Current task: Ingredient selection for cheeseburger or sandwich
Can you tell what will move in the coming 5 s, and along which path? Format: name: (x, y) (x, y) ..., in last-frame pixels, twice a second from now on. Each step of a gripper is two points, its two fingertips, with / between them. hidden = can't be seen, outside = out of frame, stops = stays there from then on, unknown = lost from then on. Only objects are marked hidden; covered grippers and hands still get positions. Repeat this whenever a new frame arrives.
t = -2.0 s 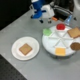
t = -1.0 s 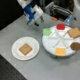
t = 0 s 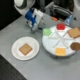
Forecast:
green lettuce leaf: (47, 32) (47, 32) (47, 32) (47, 32) (47, 32) (47, 32) (47, 32) (48, 31) (48, 31) (46, 28) (41, 26)
gripper: (42, 30)/(45, 24) (44, 31)/(47, 25) (44, 31)/(47, 26) (45, 32)/(47, 26) (45, 32)/(47, 26) (45, 32)/(47, 26) (45, 31)/(47, 27) (45, 30)/(46, 29) (45, 29)/(45, 29) (44, 26)/(44, 26) (39, 24)/(39, 24)

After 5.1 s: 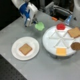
green lettuce leaf: (40, 26) (33, 28) (26, 33) (21, 38) (19, 42) (19, 44) (21, 46) (22, 46) (22, 45) (21, 44) (22, 45)
gripper: (38, 24)/(38, 24) (31, 25)/(31, 25) (24, 31)/(24, 31) (19, 36)/(19, 35) (17, 40)/(17, 40) (17, 42)/(17, 42) (19, 44)/(19, 43) (20, 44)/(20, 44) (20, 44)/(20, 43) (19, 41)/(20, 41) (20, 42)/(20, 42)

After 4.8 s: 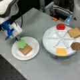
green lettuce leaf: (22, 44) (22, 46) (22, 46) (23, 47) (24, 47) (24, 47) (24, 47) (25, 49) stops
gripper: (20, 41)/(20, 41) (21, 44)/(21, 43) (21, 44)/(21, 43) (21, 44)/(21, 44) (22, 45)/(22, 45) (22, 45)/(22, 45) (22, 45)/(22, 45) (21, 45)/(24, 44) (20, 44)/(25, 43) (22, 39)/(26, 38) (27, 38)/(33, 40)

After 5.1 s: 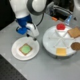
gripper: (29, 37)/(35, 40) (36, 32)/(43, 35) (46, 31)/(54, 35) (52, 32)/(61, 36) (54, 33)/(63, 37) (56, 34)/(65, 39) (56, 34)/(65, 39) (57, 35)/(66, 40) (58, 36)/(67, 41) stops

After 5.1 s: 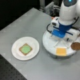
red tomato slice: hidden hidden hidden hidden hidden hidden hidden hidden (51, 29) (50, 30) (49, 31)
brown burger patty: (76, 46) (76, 46) (77, 45) (77, 43) (77, 41) (78, 39) (78, 38) (78, 38) (77, 37) (77, 36) (76, 35)
yellow cheese slice: (61, 52) (61, 52) (63, 52) (66, 51) (68, 51) (70, 50) (71, 50) (71, 50) (72, 49) (73, 48) (74, 47)
gripper: (57, 36)/(67, 40) (57, 36)/(67, 40) (56, 36)/(67, 39) (55, 36)/(66, 38) (55, 36)/(66, 38) (56, 37)/(67, 37) (56, 38)/(67, 37) (56, 38)/(67, 37) (56, 40)/(67, 37) (56, 40)/(66, 37) (56, 41)/(66, 36)

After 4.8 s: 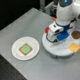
brown burger patty: (76, 35) (76, 34) (75, 34) stops
yellow cheese slice: (74, 48) (74, 47) (75, 47) stops
gripper: (56, 41)/(66, 37) (56, 41)/(66, 36) (57, 41)/(65, 36) (57, 41)/(65, 36) (57, 41)/(65, 36) (56, 41)/(65, 36) (56, 40)/(65, 36) (56, 40)/(65, 36) (55, 38)/(64, 33) (48, 31)/(60, 29) (46, 26)/(57, 28)

